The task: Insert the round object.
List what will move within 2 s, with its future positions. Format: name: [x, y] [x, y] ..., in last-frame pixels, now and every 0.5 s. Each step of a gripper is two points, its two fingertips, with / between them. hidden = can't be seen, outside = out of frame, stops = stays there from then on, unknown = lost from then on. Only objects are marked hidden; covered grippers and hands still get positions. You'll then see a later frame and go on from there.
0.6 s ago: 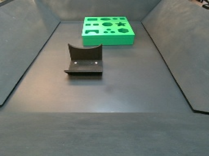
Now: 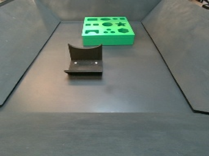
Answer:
purple cylinder: hidden [109, 3] [108, 14] [107, 17] [107, 24]
robot gripper: outside outside [102, 12]/[115, 12] [101, 15]/[113, 15] [102, 22]/[113, 22]

